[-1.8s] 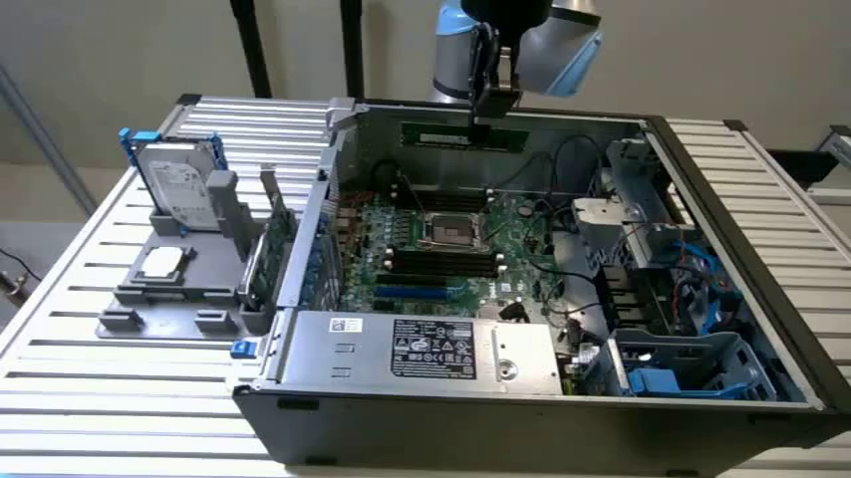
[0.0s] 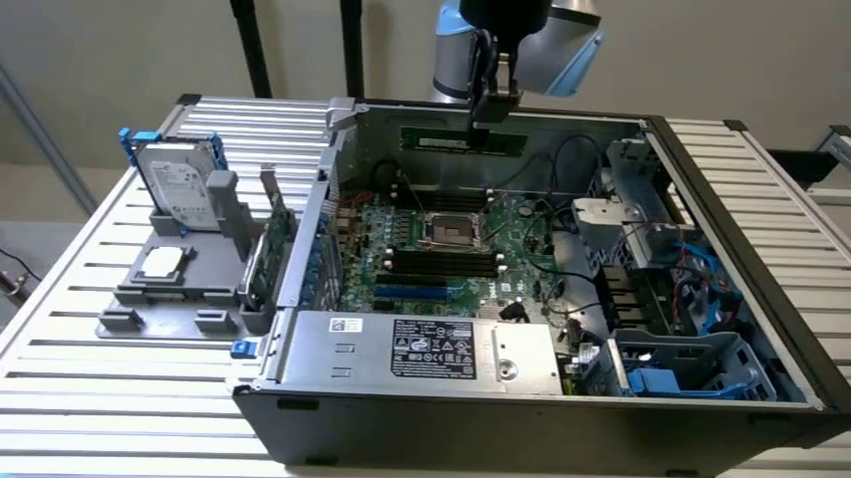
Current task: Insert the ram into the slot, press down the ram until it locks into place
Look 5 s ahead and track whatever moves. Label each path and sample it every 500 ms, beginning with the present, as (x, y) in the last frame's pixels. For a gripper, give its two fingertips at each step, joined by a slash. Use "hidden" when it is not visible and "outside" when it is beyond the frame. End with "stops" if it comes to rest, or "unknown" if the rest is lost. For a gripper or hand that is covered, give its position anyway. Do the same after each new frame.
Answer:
green RAM stick: (463, 142) (461, 150) (460, 158) (458, 166) (456, 174) (454, 182) (453, 190) (451, 198) (449, 206) (449, 214) (448, 222)
gripper: (476, 138)/(476, 140) (474, 146)/(474, 147) (472, 154)/(472, 155) (470, 162)/(471, 164) (468, 169)/(469, 171) (465, 176)/(465, 178) (462, 182)/(462, 184) (461, 188)/(461, 190) (459, 202)/(459, 204) (458, 210)/(458, 212) (457, 218)/(457, 220)

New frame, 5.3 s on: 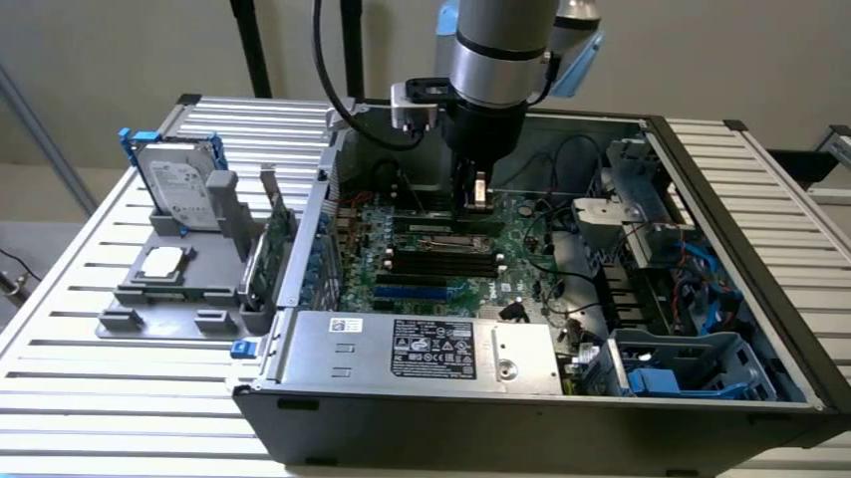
green RAM stick: (448, 227) (447, 233) (446, 239) (445, 245) (444, 250) (444, 251) (444, 252) stops
gripper: (456, 223)/(456, 225) (455, 229)/(456, 231) (454, 235)/(454, 237) (453, 240)/(453, 242) (453, 245)/(453, 247) (453, 246)/(453, 248) stops

